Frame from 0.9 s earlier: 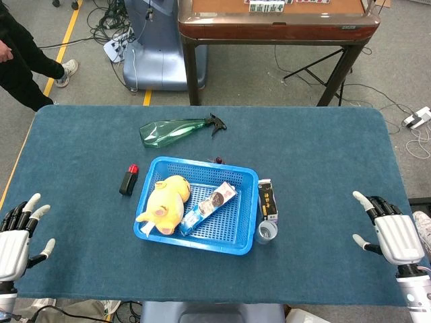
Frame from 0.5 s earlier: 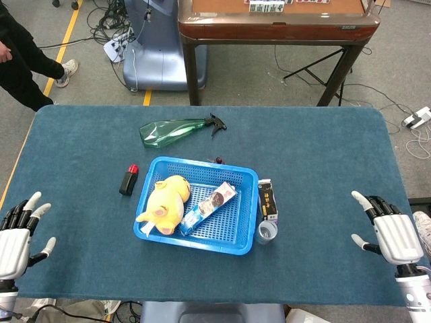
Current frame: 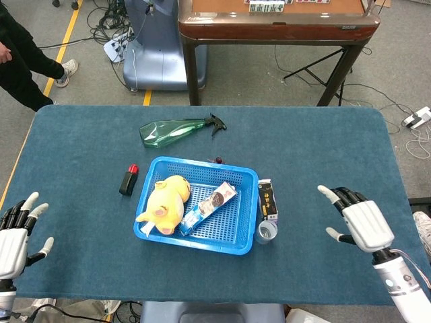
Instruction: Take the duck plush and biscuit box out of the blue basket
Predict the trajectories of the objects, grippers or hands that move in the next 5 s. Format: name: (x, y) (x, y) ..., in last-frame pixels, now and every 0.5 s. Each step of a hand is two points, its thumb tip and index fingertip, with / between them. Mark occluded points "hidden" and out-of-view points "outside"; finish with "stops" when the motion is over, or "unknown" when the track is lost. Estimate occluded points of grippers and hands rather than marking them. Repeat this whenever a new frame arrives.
yellow duck plush: (166, 204) (166, 204) (166, 204) (166, 203) (173, 193) (197, 163) (257, 148) stops
left robot hand: (52, 238)/(48, 205) (50, 238)/(46, 204) (43, 239)/(38, 205) (36, 241)/(30, 207) (35, 240)/(28, 207) (38, 238)/(32, 205) (41, 239)/(36, 205) (40, 238)/(35, 205) (38, 239)/(32, 205) (35, 239)/(28, 206) (34, 241)/(27, 208)
right robot hand: (327, 229)/(319, 187) (267, 229)/(238, 192) (208, 227)/(172, 195) (178, 220)/(145, 194) (181, 207)/(161, 184) (211, 180)/(193, 149) (266, 165)/(252, 130) (261, 169)/(241, 124) (229, 208)/(203, 177) (216, 217)/(190, 192) (213, 217)/(190, 197)

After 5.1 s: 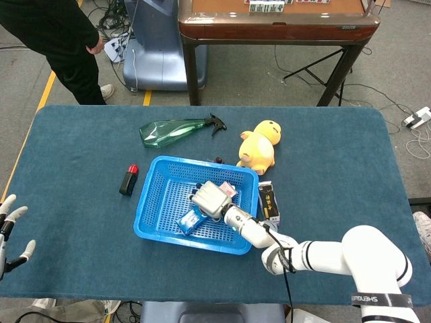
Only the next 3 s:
blue and pink biscuit box: (207, 209) (206, 204) (203, 190) (281, 173) (308, 187) (308, 195) (308, 199)
left robot hand: (34, 241)/(27, 208) (32, 241)/(25, 208) (32, 240)/(25, 207) (38, 238)/(32, 204) (46, 237)/(40, 203) (46, 236)/(41, 202) (53, 235)/(49, 201)
right robot hand: (212, 217)/(191, 198) (210, 214)/(193, 197) (204, 198)/(190, 176) (285, 184)/(275, 155) (310, 198)/(302, 172) (315, 196)/(303, 159) (350, 215)/(347, 174)

